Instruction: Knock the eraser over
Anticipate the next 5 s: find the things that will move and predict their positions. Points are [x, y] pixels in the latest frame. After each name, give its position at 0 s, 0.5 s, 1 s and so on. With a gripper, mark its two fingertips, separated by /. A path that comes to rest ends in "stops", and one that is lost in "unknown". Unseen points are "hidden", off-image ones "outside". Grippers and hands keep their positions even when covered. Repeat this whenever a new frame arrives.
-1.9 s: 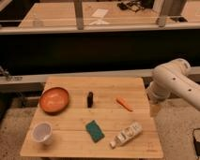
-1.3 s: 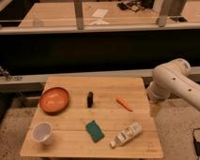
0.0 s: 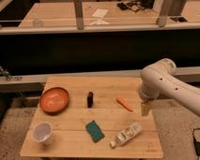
robot's right gripper: [145, 114]/[138, 93] [136, 114]/[129, 93] [129, 114]/[122, 94] [122, 113]/[113, 94] [115, 113]/[106, 93] [112, 111]/[103, 94] [110, 111]/[101, 94] [107, 110]/[98, 95] [106, 110]/[98, 96] [104, 109]/[96, 96] [102, 107]/[97, 98]

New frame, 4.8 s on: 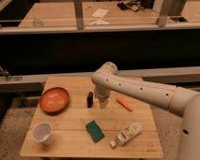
robot's right gripper: [103, 107]/[97, 98] [101, 105]/[97, 98] [98, 102]/[97, 100] [97, 101]/[96, 100] [96, 101]/[95, 99] [96, 101]/[94, 99] [96, 100]/[94, 99] stops

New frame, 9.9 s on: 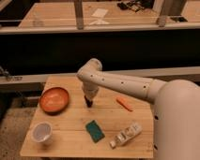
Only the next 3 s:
black eraser: [88, 100] [83, 101] [78, 102] stops

